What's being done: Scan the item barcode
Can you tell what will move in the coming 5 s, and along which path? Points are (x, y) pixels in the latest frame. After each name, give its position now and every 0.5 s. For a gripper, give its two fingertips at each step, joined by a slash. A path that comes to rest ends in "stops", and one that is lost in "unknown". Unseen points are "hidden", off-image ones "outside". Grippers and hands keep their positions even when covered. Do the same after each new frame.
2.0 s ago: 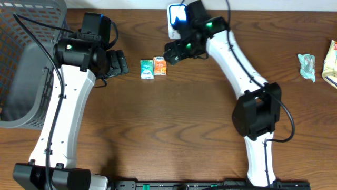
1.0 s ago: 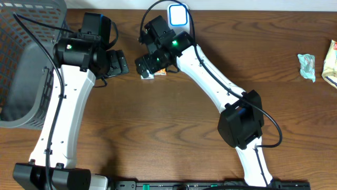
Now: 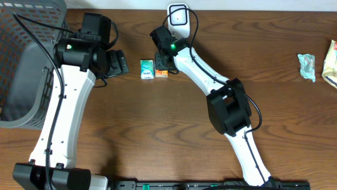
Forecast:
orange tissue pack: (162, 69) (178, 84) (184, 89) (184, 89) (184, 89) (184, 89) (185, 89) (186, 88) (186, 79) (189, 88) (194, 88)
robot's right gripper: (163, 65)/(169, 65) (183, 84)/(186, 84) (177, 80)/(192, 77) (160, 87)/(184, 79) (159, 86)/(183, 78) (163, 84)/(183, 78) (173, 91)/(188, 86) (186, 90)/(186, 90) (185, 81)/(185, 81) (186, 93)/(188, 93) (200, 85)/(211, 87)

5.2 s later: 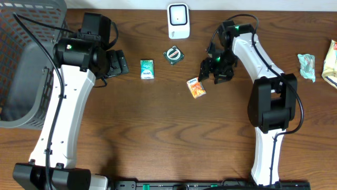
orange tissue pack: (196, 88) (196, 88) (197, 88) (196, 85) (200, 75) (209, 67) (210, 67) (211, 66) (206, 67) (201, 68) (199, 71)
robot's right gripper: (200, 80)/(214, 82) (197, 81)/(213, 82) (194, 87)/(206, 87) (199, 91)/(199, 91) (198, 74)/(198, 74) (211, 71)/(211, 71) (212, 68)/(212, 68) (210, 68)/(210, 68) (202, 71)/(202, 71) (200, 70)/(200, 70) (200, 73)/(200, 73)

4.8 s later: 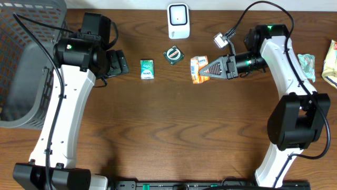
orange tissue pack: (200, 70) (198, 72) (197, 73) (197, 73) (202, 68) (210, 61) hidden hidden hidden (300, 57) (295, 61)
robot's right gripper: (200, 72)/(200, 72) (197, 74)/(197, 74) (197, 74)/(197, 74) (197, 74)/(197, 74) (202, 77)/(202, 77) (208, 28)/(208, 28) (195, 9)/(195, 9) (184, 10)/(184, 10) (194, 14)/(194, 14) (290, 43)/(290, 43) (288, 51)/(315, 58)

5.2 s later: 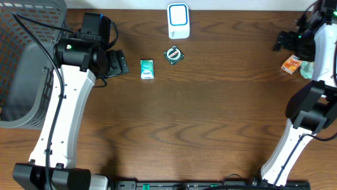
teal tissue pack: (147, 69) (147, 69) (147, 69) (147, 69) (147, 70) (175, 83) (191, 87) stops
robot's right gripper: (270, 47)/(293, 56) (203, 42)/(221, 48) (160, 51)/(180, 52) (152, 49)/(168, 50) (147, 70)/(162, 70) (176, 85)/(189, 84) (193, 75)/(208, 72) (206, 60)/(219, 57) (199, 68)/(209, 65) (191, 91)/(200, 89) (189, 97)/(198, 98)

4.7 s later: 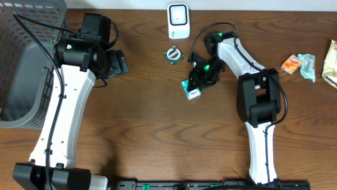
teal tissue pack: (191, 89) (191, 90) (190, 90) (192, 85) (197, 72) (201, 61) (202, 56) (202, 64) (204, 64) (206, 65) (208, 65)
robot's right gripper: (189, 91)/(197, 90) (188, 93)/(199, 94) (190, 87)/(198, 88) (191, 91)/(191, 91) (197, 76)/(197, 76) (201, 61)/(201, 61) (201, 57)/(201, 57) (203, 65)/(203, 65) (207, 65)/(207, 65) stops

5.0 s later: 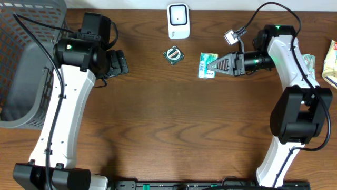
teal tissue pack: (208, 65) (205, 65) (203, 66) (203, 66) (203, 66) (203, 66) (203, 66) (201, 66) (196, 71) (205, 50) (199, 11)
robot's right gripper: (207, 66)/(207, 66) (205, 65)/(205, 65) (203, 66)/(203, 66) (203, 66)/(203, 66) (203, 66)/(203, 66) (203, 66)/(203, 66) (203, 66)/(203, 66) (201, 67)/(201, 67) (196, 71)/(196, 71) (210, 53)/(210, 53) (204, 11)/(204, 11)

